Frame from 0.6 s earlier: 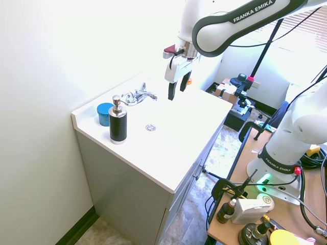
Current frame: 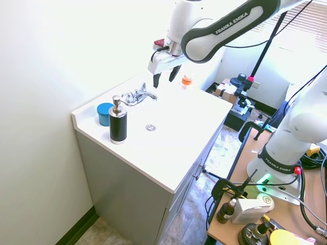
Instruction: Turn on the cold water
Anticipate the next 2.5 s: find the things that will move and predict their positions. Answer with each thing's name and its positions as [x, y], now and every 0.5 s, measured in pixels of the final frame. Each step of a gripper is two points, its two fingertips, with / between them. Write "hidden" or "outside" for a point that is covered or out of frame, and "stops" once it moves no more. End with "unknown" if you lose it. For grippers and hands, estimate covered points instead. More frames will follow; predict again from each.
robot gripper: [156, 88]/[171, 82] [146, 79]/[161, 74] [145, 77]/[159, 72] [147, 79]/[162, 74] [151, 82]/[166, 78] [155, 87]/[170, 83]

